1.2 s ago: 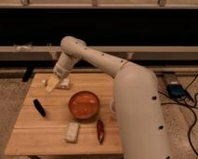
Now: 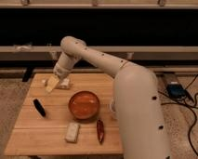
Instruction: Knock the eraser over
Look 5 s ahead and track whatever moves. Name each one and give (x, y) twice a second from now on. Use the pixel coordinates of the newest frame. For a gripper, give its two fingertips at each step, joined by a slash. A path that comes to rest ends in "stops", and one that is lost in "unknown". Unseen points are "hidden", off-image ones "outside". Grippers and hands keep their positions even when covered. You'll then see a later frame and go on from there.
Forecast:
black and orange whiteboard eraser: (40, 108) (40, 108) (40, 108) (40, 108) (40, 108) (40, 108) (42, 108) (47, 107) (53, 107) (56, 106) (56, 106)
robot's right gripper: (58, 85)/(49, 96) (58, 85)/(49, 96) (58, 85)/(49, 96) (52, 87)/(43, 99) (37, 96)/(27, 111) (26, 102)/(17, 119) (18, 106)/(11, 123) (24, 111)/(17, 126) (38, 110)/(28, 123) (48, 106)/(37, 118) (47, 98)/(38, 112)

